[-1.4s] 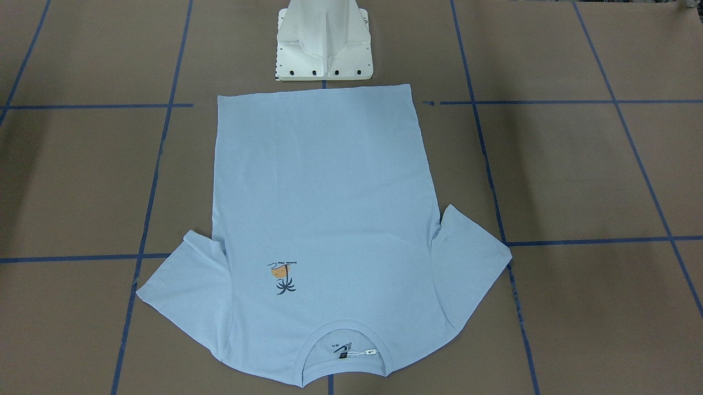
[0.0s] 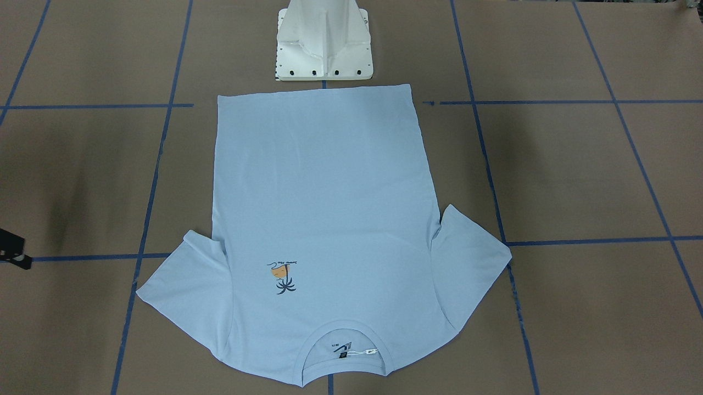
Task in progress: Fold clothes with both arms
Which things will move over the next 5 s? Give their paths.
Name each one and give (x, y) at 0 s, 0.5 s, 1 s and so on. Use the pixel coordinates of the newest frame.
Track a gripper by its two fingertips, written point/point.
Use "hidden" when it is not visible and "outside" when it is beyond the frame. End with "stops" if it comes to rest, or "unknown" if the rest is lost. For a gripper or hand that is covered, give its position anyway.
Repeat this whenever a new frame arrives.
robot's left gripper: outside outside outside outside outside outside outside outside outside outside/(664, 227) (582, 237)/(545, 239)
robot's right gripper: (21, 265)/outside (141, 274)/(96, 288) (165, 286)/(120, 299) (167, 287)/(127, 299) (159, 291)/(139, 297) (164, 294)/(164, 294) (235, 272)/(234, 273) (272, 317)/(271, 317) (292, 313)/(266, 319) (289, 272)/(242, 276) (186, 235)/(136, 236)

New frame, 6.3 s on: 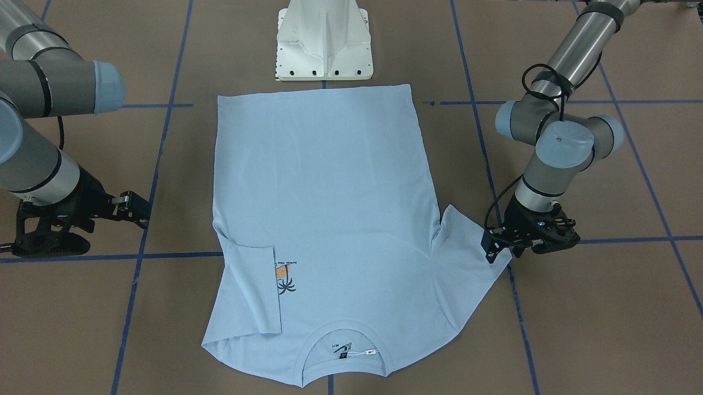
robot's left gripper: (515, 255)/(488, 261) (509, 258)/(494, 261) (497, 256)/(496, 256) (434, 264)/(434, 264) (382, 285)/(380, 286) (394, 277)/(363, 286) (437, 227)/(401, 231) (487, 161)/(451, 160) (496, 147)/(460, 145) stops
robot's right gripper: (145, 224)/(95, 228) (147, 224)/(98, 228) (147, 223)/(98, 227) (147, 220)/(97, 224) (145, 220)/(96, 224) (147, 219)/(98, 223) (167, 181)/(124, 185) (204, 117)/(167, 119) (234, 102)/(200, 102) (240, 101)/(211, 102) (229, 104)/(225, 104)

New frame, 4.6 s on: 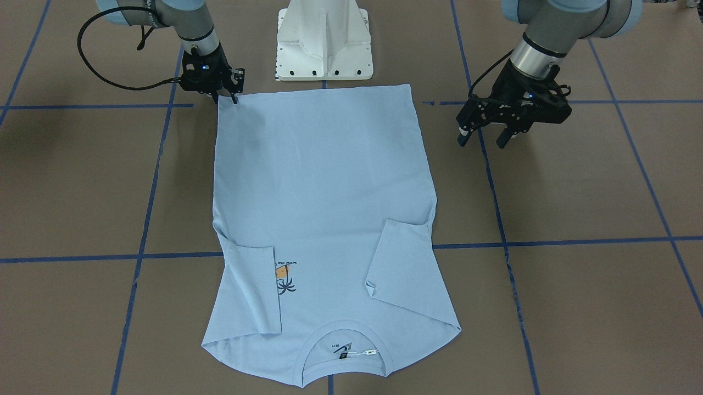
light blue T-shirt: (326, 237) (326, 237) (326, 237) (326, 237) (326, 236) (326, 236) (326, 236) (326, 236) (327, 235) (327, 234) (322, 211)
robot's left gripper: (497, 147)/(461, 145) (496, 148)/(460, 146) (477, 138)/(443, 138) (427, 102)/(398, 107) (421, 86)/(394, 94) (419, 80)/(393, 89) (422, 83)/(396, 92) (421, 86)/(398, 94) (415, 89)/(402, 94) (409, 87)/(405, 89) (404, 84)/(404, 84)
robot's right gripper: (238, 103)/(217, 103) (227, 104)/(226, 104) (227, 103)/(226, 104) (226, 98)/(225, 98) (228, 97)/(227, 97) (227, 97)/(227, 97) (226, 98)/(225, 98) (224, 99)/(223, 99) stops

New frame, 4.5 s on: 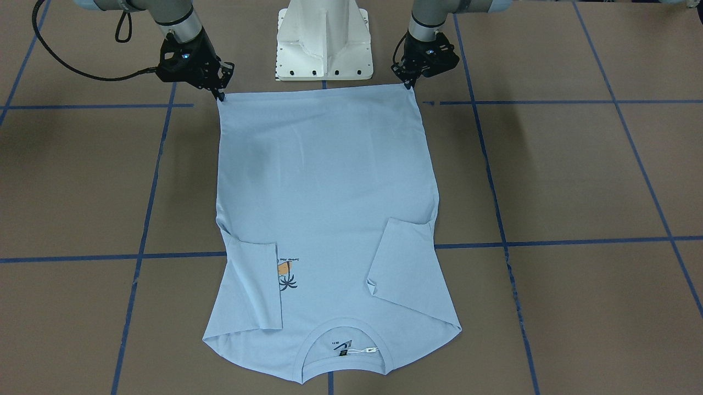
light blue T-shirt: (327, 234) (322, 211) (316, 188) (312, 175) (314, 191) (316, 207) (317, 218) (318, 224) (319, 230) stops
robot's left gripper: (409, 87)/(405, 88) (404, 84)/(404, 84) (398, 61)/(397, 61) (393, 23)/(393, 23) (402, 46)/(402, 46) (412, 105)/(412, 105) (440, 177)/(440, 177) (451, 237)/(450, 237) (451, 258)/(450, 258) (455, 267)/(454, 267) (451, 268)/(450, 268)
robot's right gripper: (222, 100)/(221, 100) (219, 99)/(218, 99) (207, 71)/(206, 71) (200, 39)/(199, 39) (208, 84)/(207, 84) (195, 155)/(194, 155) (191, 220)/(190, 220) (200, 267)/(199, 267) (199, 290)/(198, 290) (191, 295)/(191, 294) (199, 294)/(198, 293)

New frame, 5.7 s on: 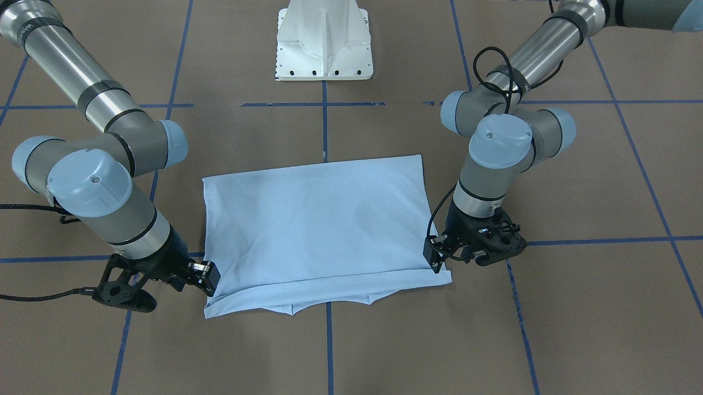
light blue T-shirt: (321, 234) (321, 234) (321, 234) (321, 234) (321, 234) (319, 232) (298, 206) (277, 180) (267, 163) (263, 152) (261, 149)
robot's left gripper: (462, 261)/(435, 270) (461, 246)/(423, 256) (456, 237)/(417, 246) (454, 235)/(415, 244) (454, 234)/(415, 243) (455, 234)/(416, 243) (454, 233)/(416, 242) (456, 230)/(417, 238) (449, 223)/(411, 232) (419, 194)/(383, 200) (387, 139)/(360, 152)
robot's right gripper: (211, 292)/(186, 288) (215, 244)/(176, 243) (225, 196)/(189, 197) (229, 188)/(198, 189) (224, 188)/(205, 188) (219, 185)/(214, 185) (212, 171)/(211, 172) (203, 107)/(202, 107) (215, 59)/(212, 60) (231, 59)/(208, 66) (230, 84)/(197, 93)

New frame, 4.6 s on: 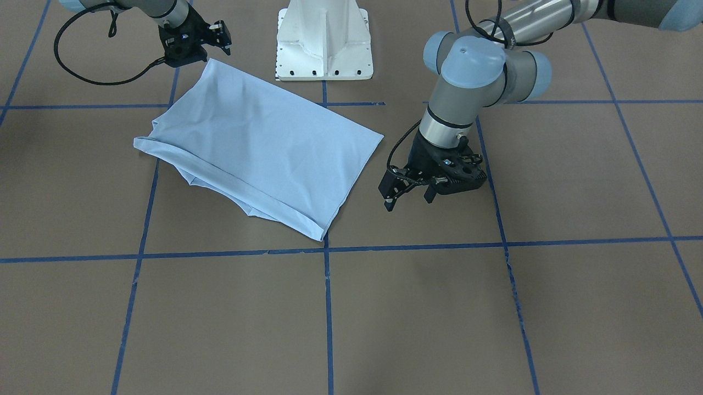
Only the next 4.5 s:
light blue T-shirt: (261, 149) (261, 149) (261, 149) (261, 149) (261, 149) (263, 151) (290, 172) (307, 191) (313, 207) (318, 222)
robot's left gripper: (409, 178)/(375, 186) (384, 131)/(358, 145) (389, 130)/(367, 145) (385, 134)/(372, 143) (378, 139)/(378, 139) (382, 146)/(382, 146) (411, 187)/(410, 187) (411, 248)/(410, 248) (400, 299)/(399, 299) (398, 321)/(398, 321)
robot's right gripper: (235, 65)/(204, 74) (228, 89)/(194, 97) (232, 94)/(199, 103) (231, 96)/(198, 105) (230, 97)/(197, 105) (230, 97)/(196, 105) (229, 98)/(195, 106) (226, 103)/(192, 111) stops

